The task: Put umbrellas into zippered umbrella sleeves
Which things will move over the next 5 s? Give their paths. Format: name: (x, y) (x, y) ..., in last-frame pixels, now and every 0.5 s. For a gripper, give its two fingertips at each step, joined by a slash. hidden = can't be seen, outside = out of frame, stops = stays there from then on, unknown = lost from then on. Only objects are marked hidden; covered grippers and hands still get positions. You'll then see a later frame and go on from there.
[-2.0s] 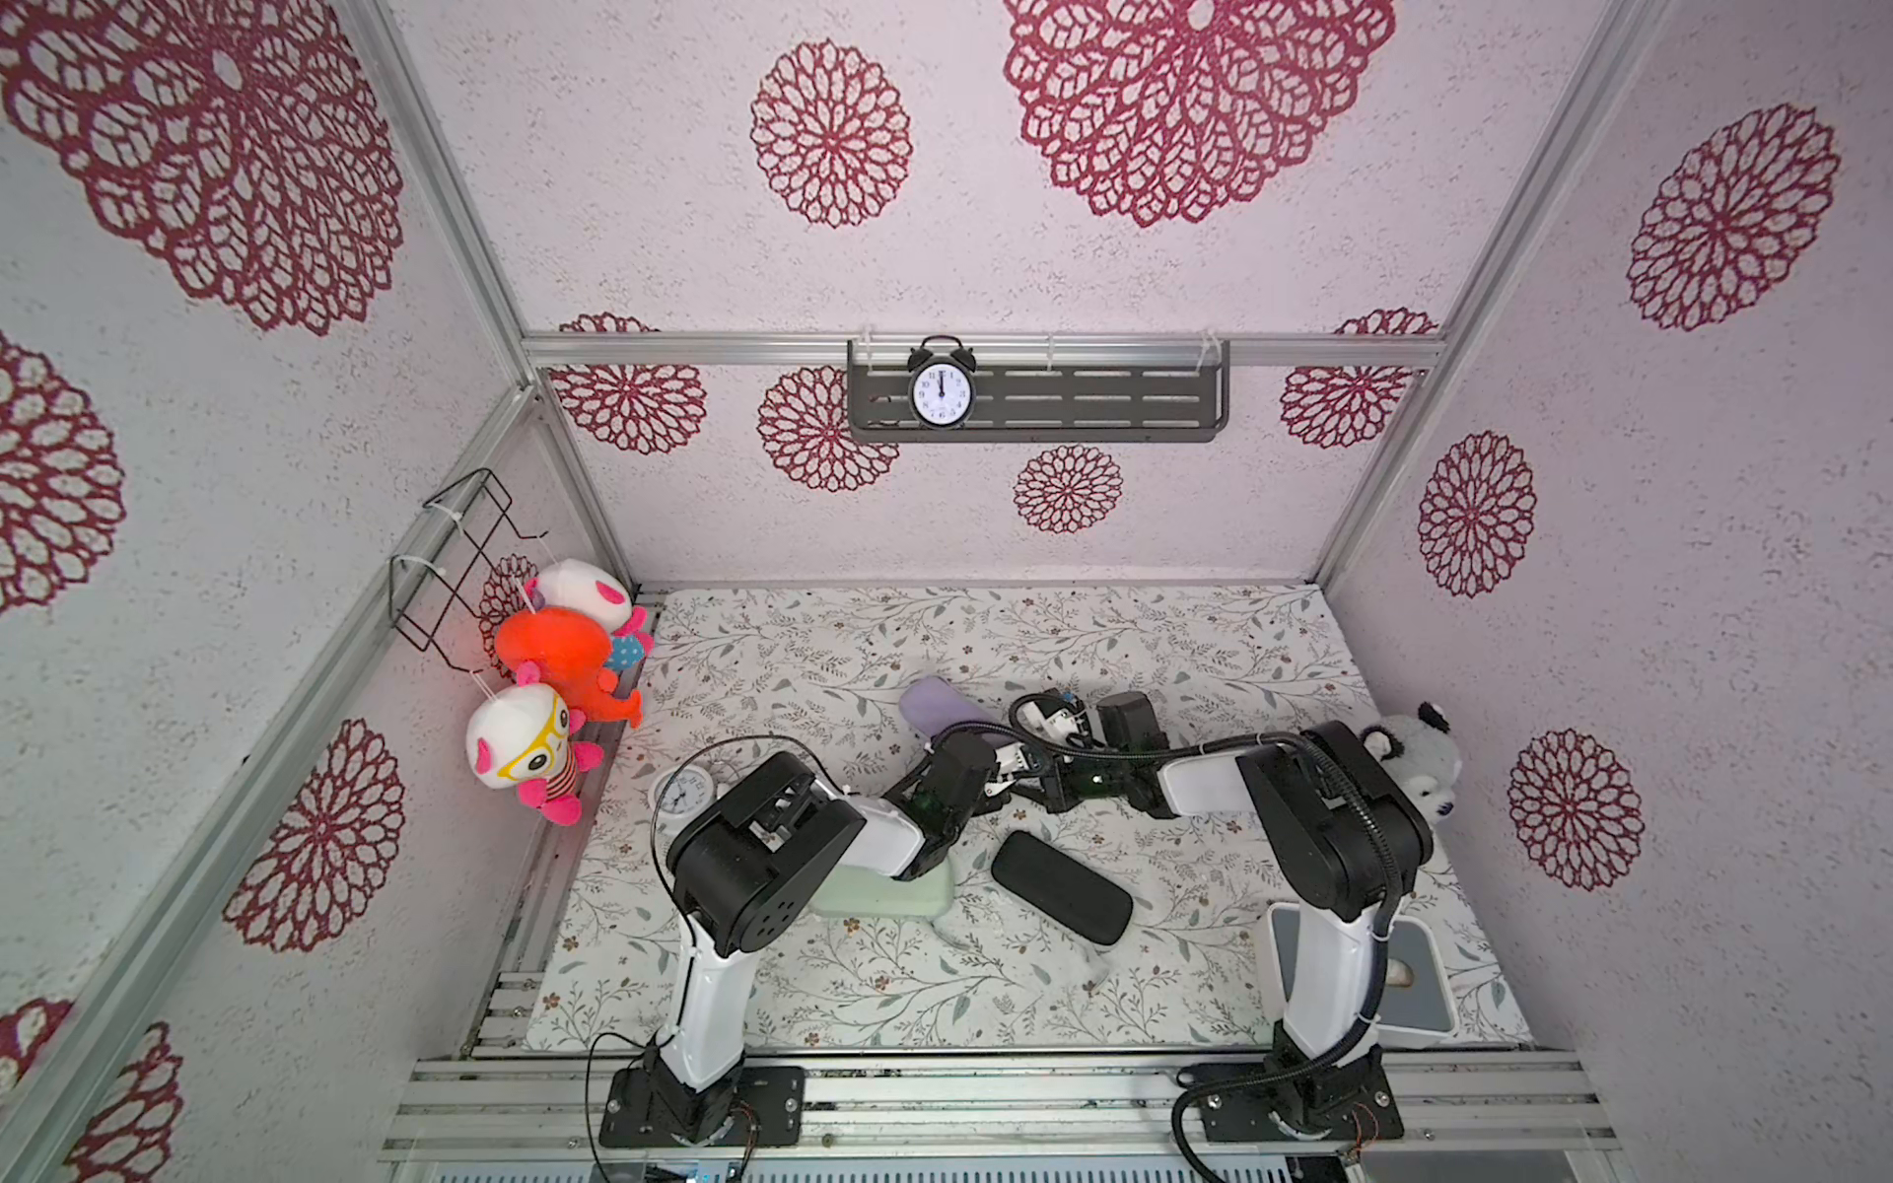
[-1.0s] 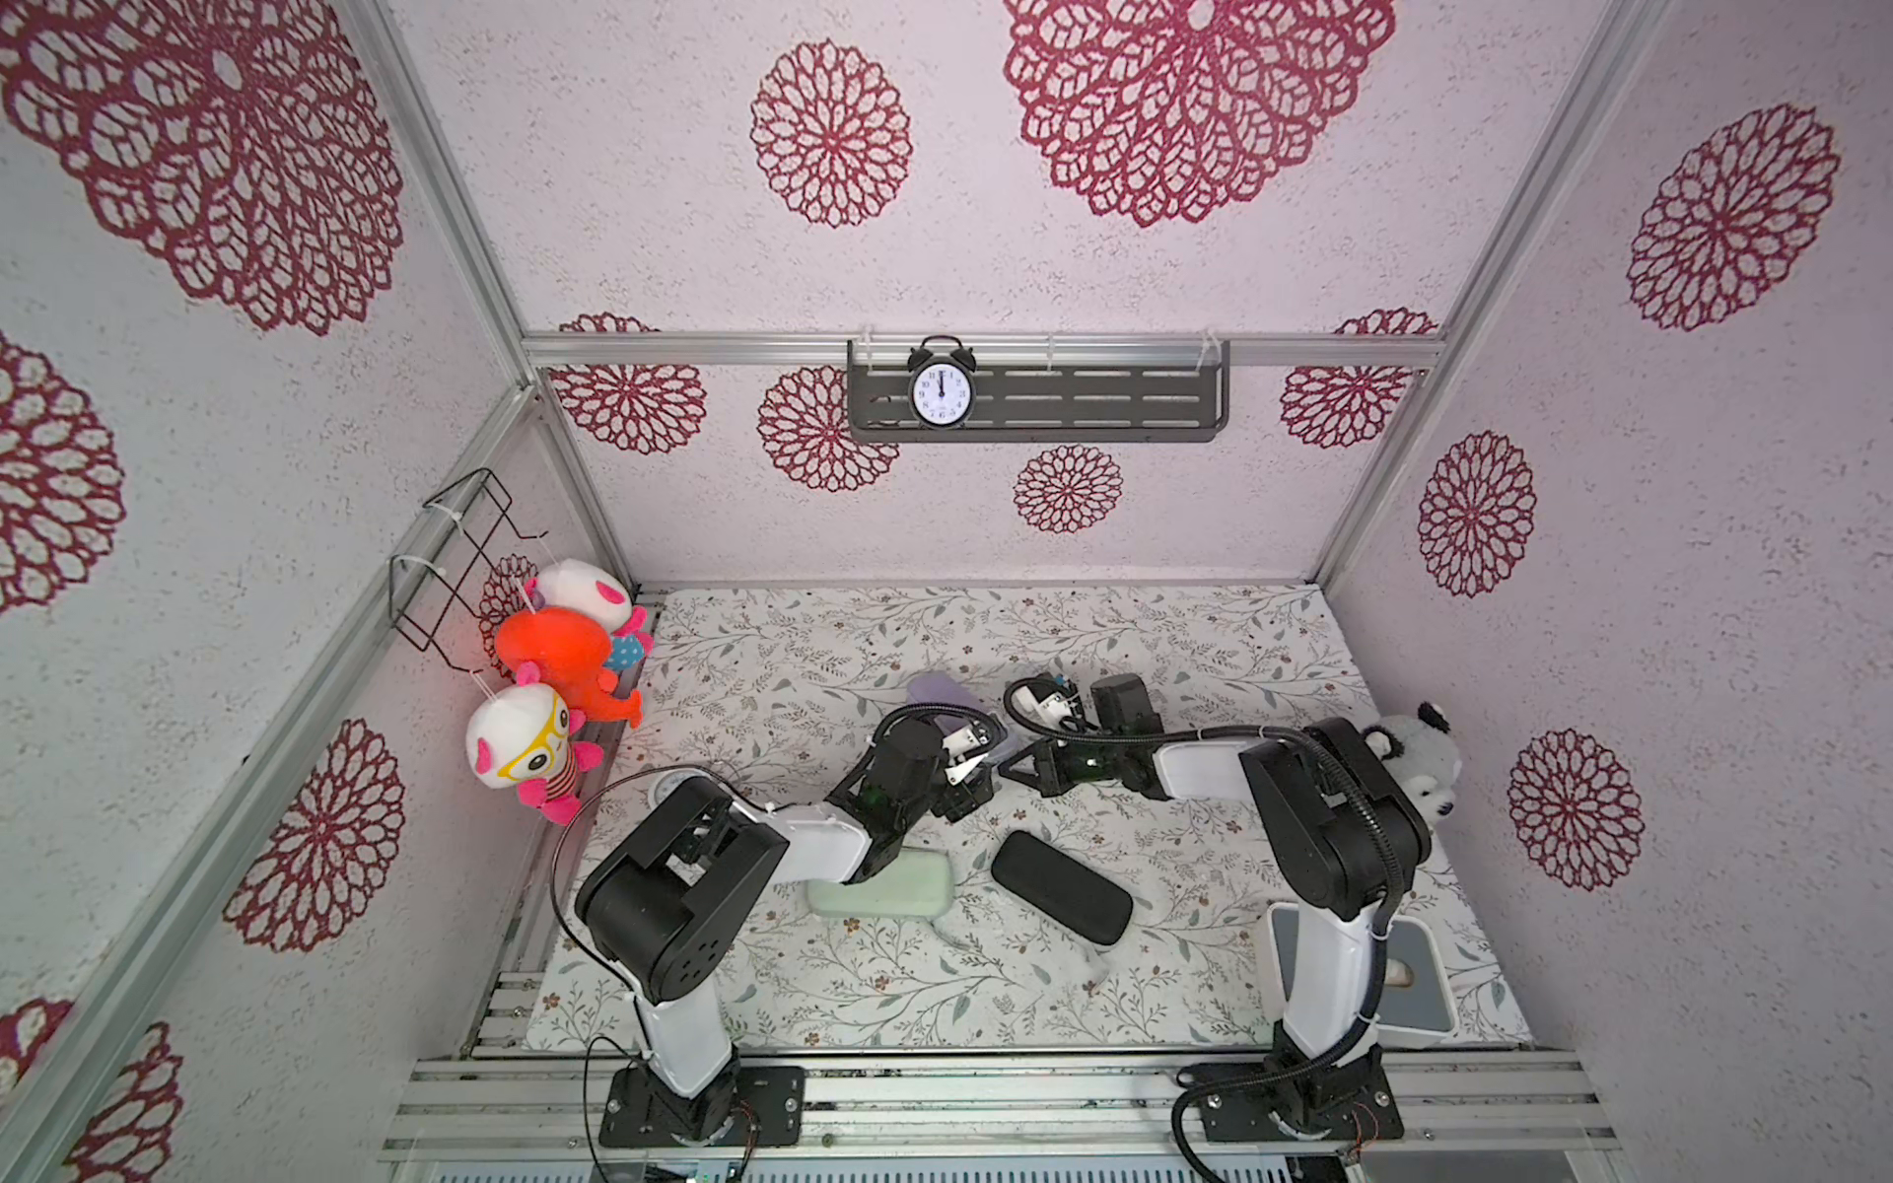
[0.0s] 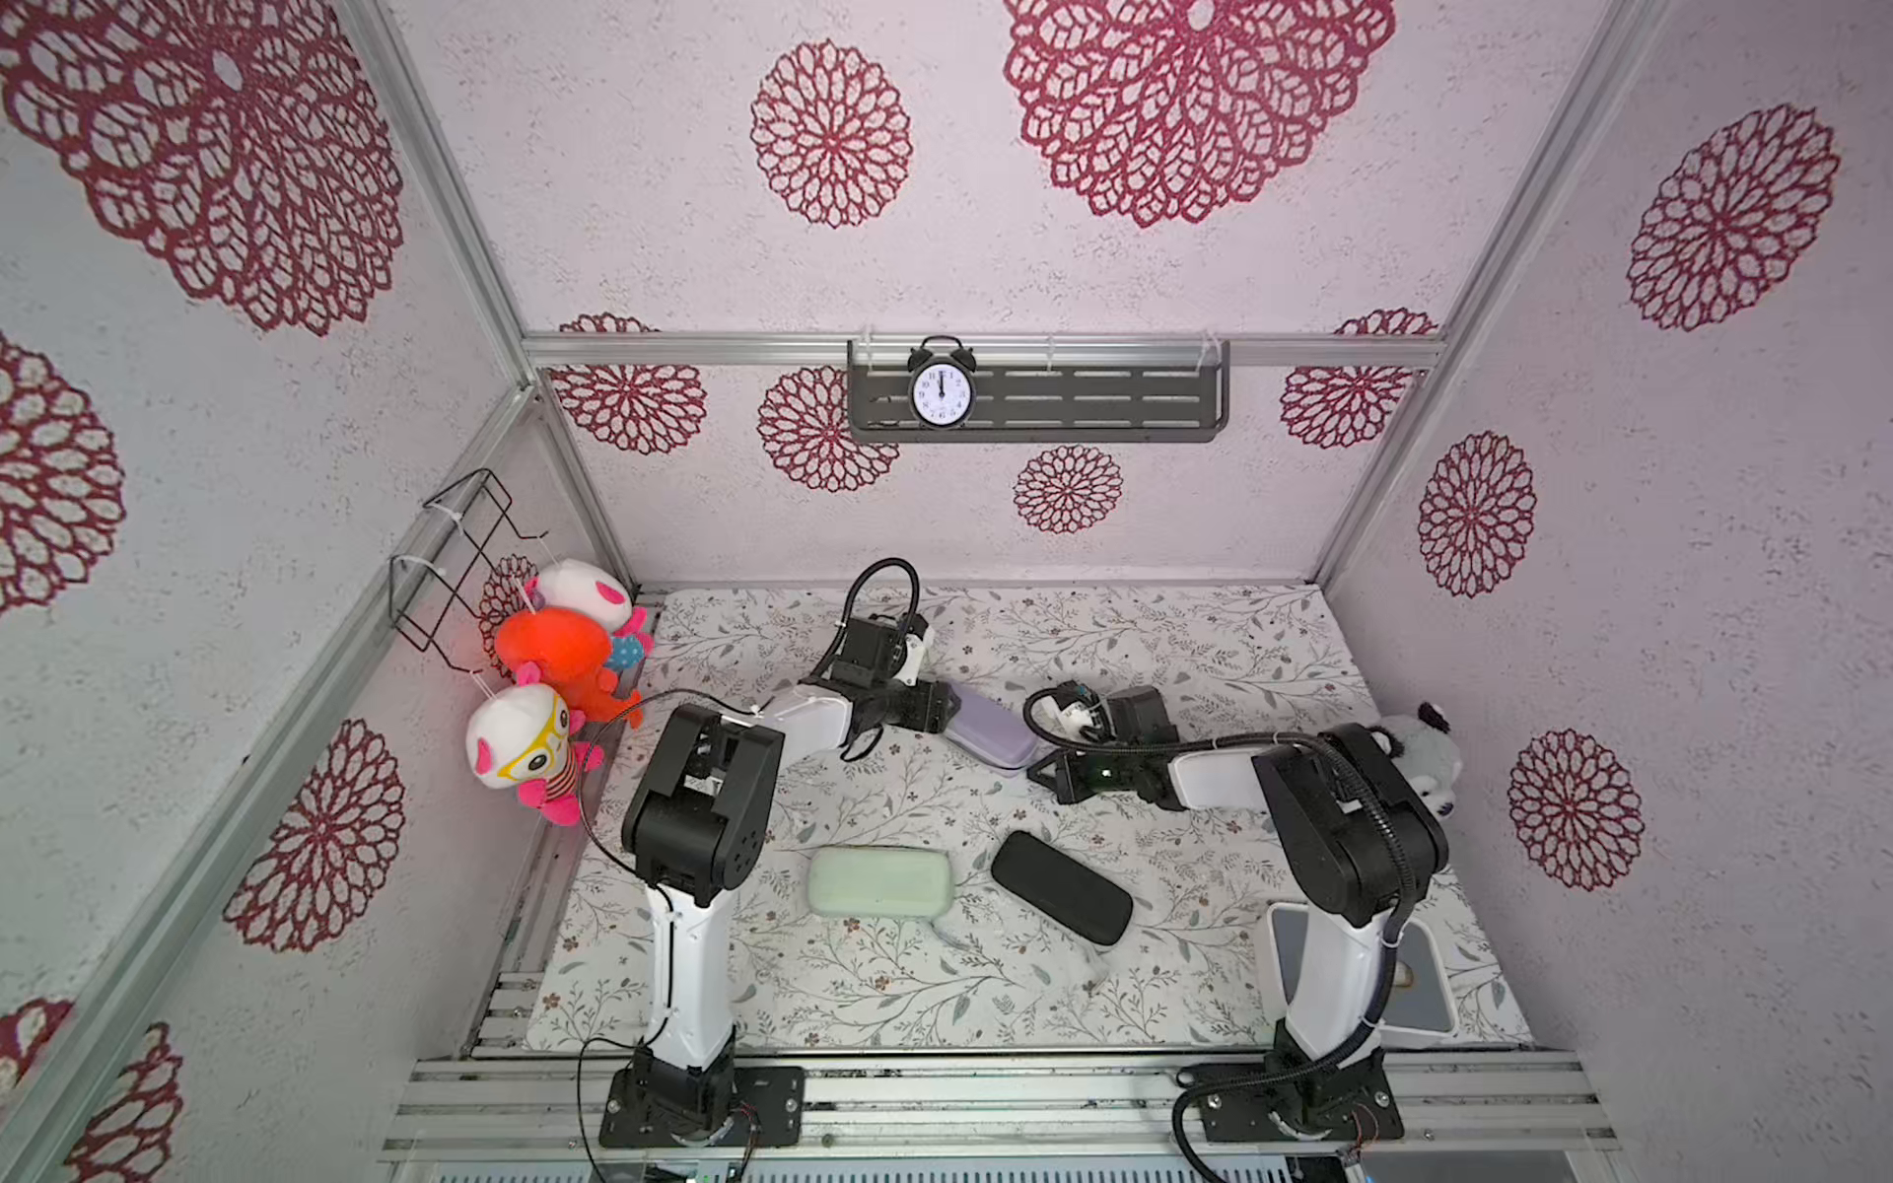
robot's left gripper: (916, 695)/(957, 702) (920, 706)/(950, 706) (919, 705)/(940, 702) (887, 728)/(940, 721) (907, 670)/(949, 672) (921, 703)/(947, 702) (929, 695)/(945, 694) (908, 677)/(949, 685) (996, 718)/(998, 718) (1005, 729)/(1006, 729) (1005, 733)/(1006, 733)
robot's right gripper: (1030, 773)/(1032, 772) (1011, 787)/(1013, 786) (989, 799)/(990, 798) (1021, 773)/(1023, 772) (1025, 767)/(1026, 766) (1034, 778)/(1036, 778) (1016, 790)/(1017, 789) (1033, 766)/(1034, 765) stops

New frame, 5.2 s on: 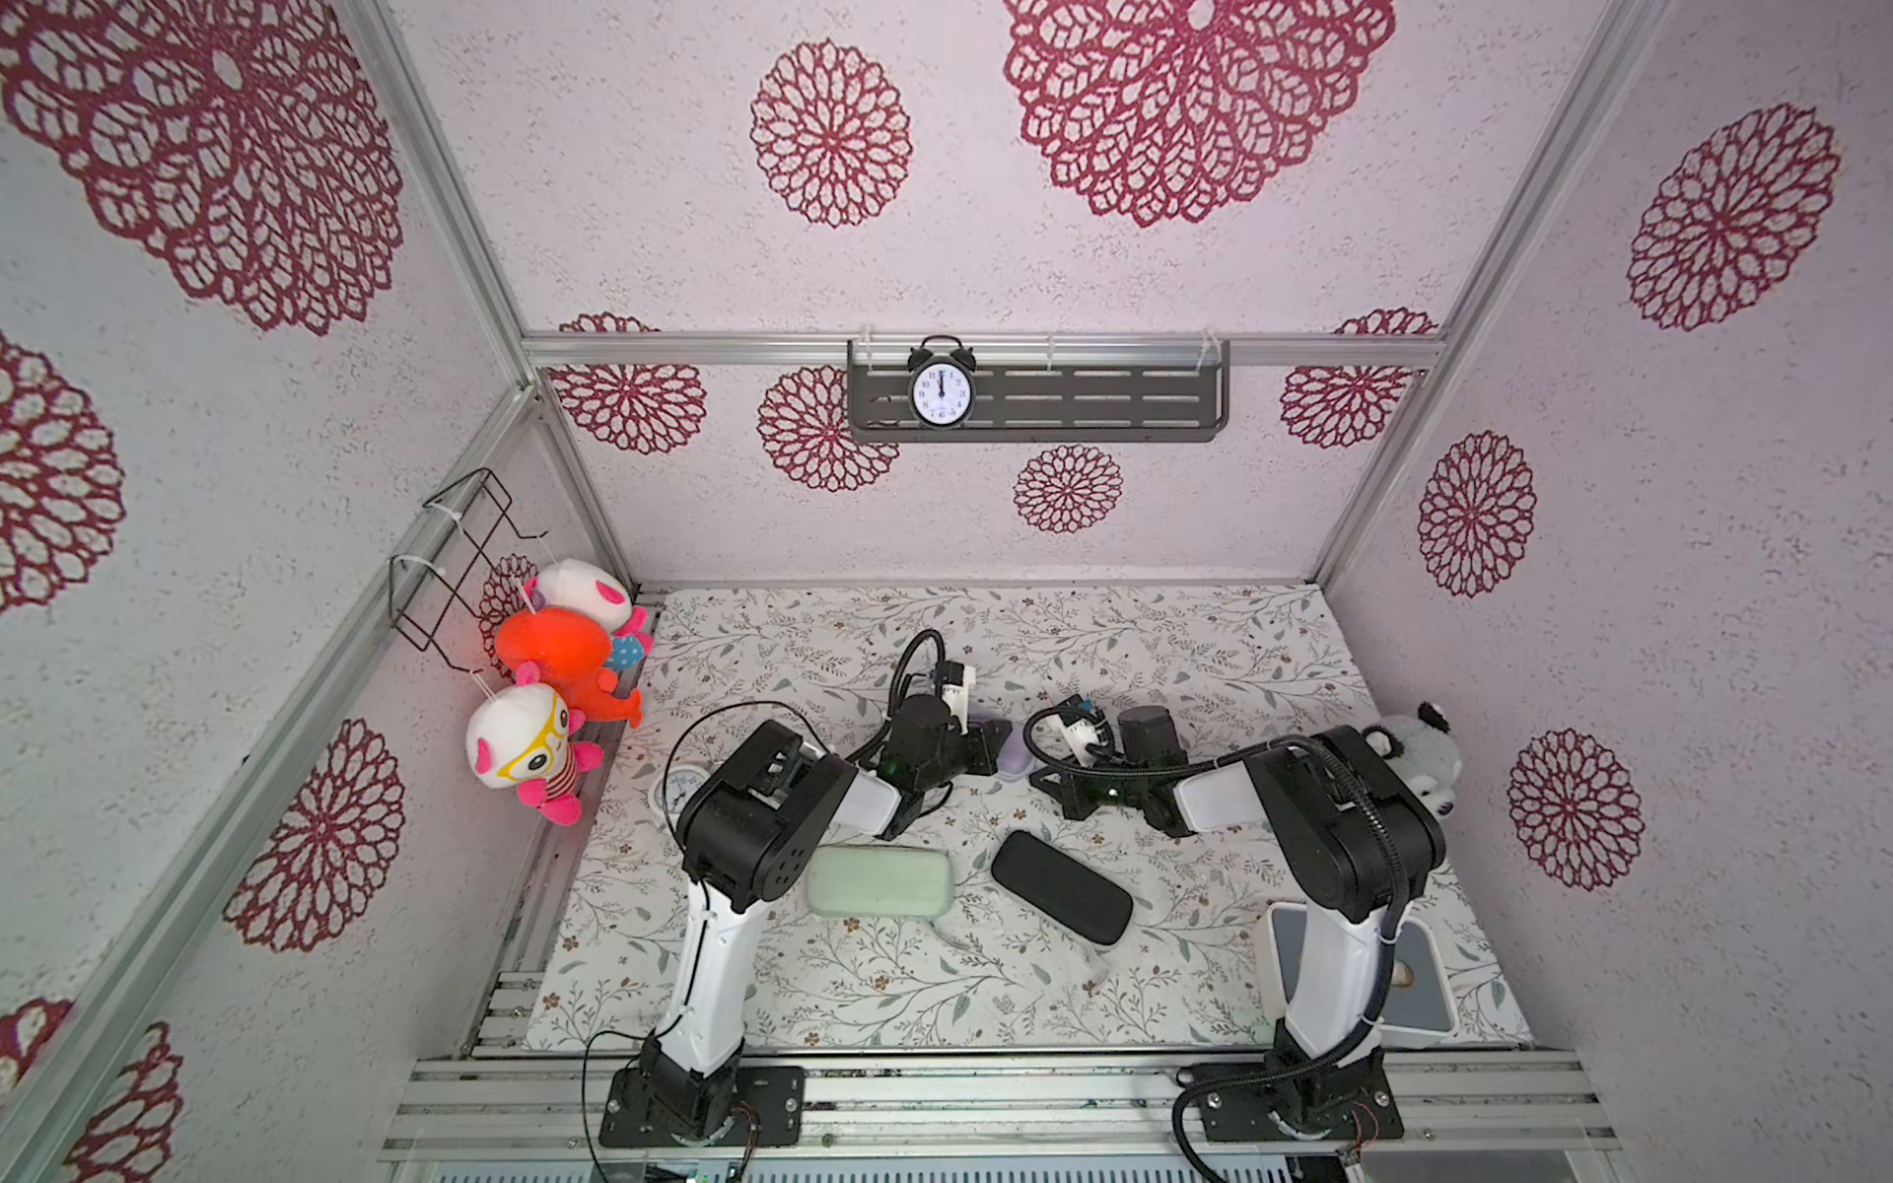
robot's left gripper: (1007, 732)/(1008, 732) (1009, 727)/(1011, 727) (1010, 721)/(1011, 721) (981, 720)/(1006, 717) (910, 684)/(952, 680) (930, 721)/(949, 718) (949, 728)/(965, 724) (957, 698)/(998, 696) (1006, 729)/(1041, 737) (1008, 731)/(1033, 733) (945, 736)/(966, 730)
robot's right gripper: (1031, 781)/(1032, 780) (1021, 788)/(1022, 787) (1006, 791)/(1007, 790) (994, 787)/(996, 786) (1021, 767)/(1022, 766) (1001, 769)/(1002, 768) (939, 779)/(941, 778) (1000, 793)/(1001, 792) (1032, 782)/(1034, 782) (1004, 797)/(1005, 796) (960, 794)/(961, 793)

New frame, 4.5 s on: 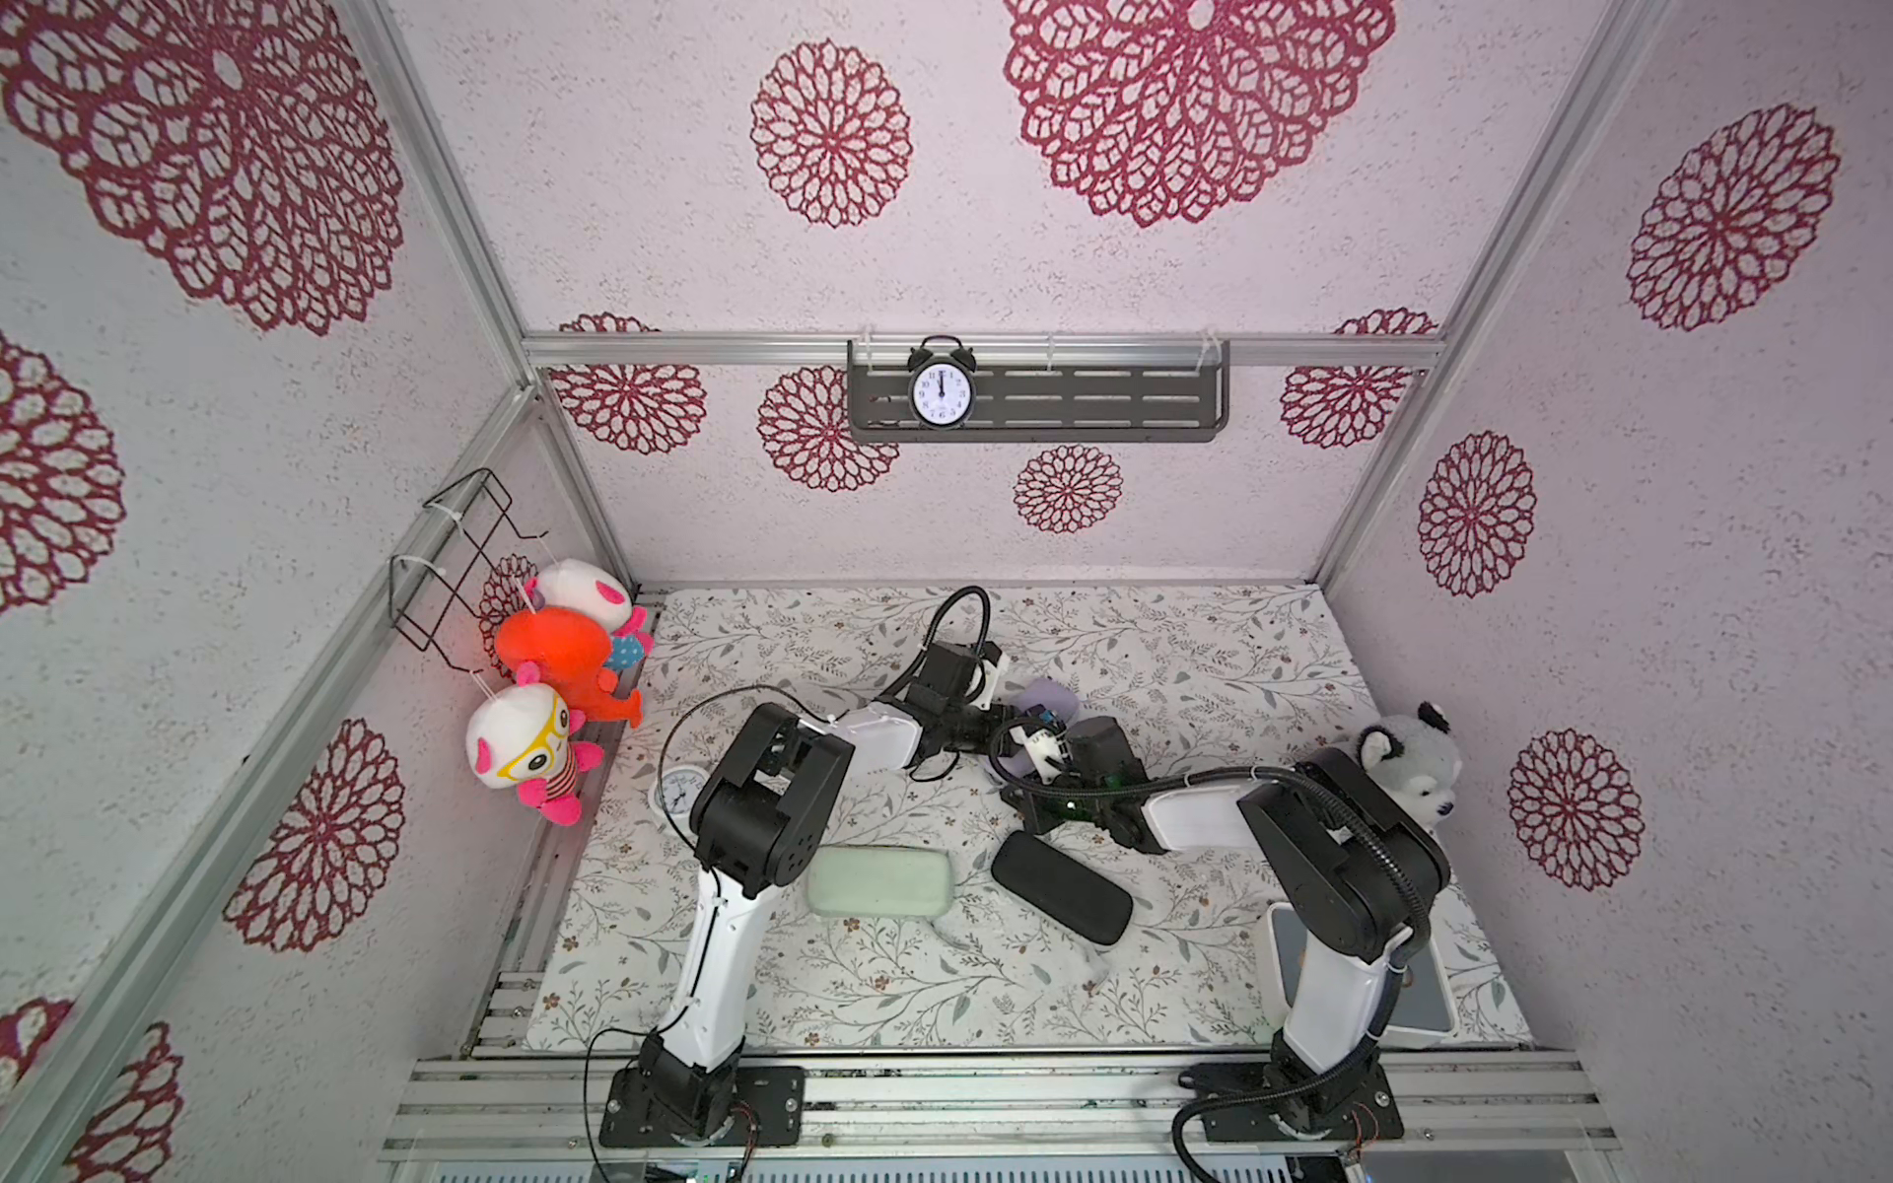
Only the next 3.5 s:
lavender zippered umbrella sleeve: (1029, 731) (988, 722) (972, 718) (984, 724) (982, 727) (974, 726) (964, 724) (954, 722)
robot's left gripper: (1007, 731)/(1032, 733) (944, 737)/(965, 731) (910, 680)/(971, 679) (916, 687)/(970, 696) (929, 686)/(959, 689) (933, 690)/(957, 690) (921, 695)/(942, 694) (888, 767)/(949, 765)
robot's right gripper: (1001, 796)/(1003, 795) (959, 795)/(961, 794) (1019, 752)/(1020, 751) (1017, 759)/(1018, 758) (1015, 778)/(1016, 777) (990, 785)/(991, 784) (955, 784)/(956, 784) (1004, 756)/(1051, 744)

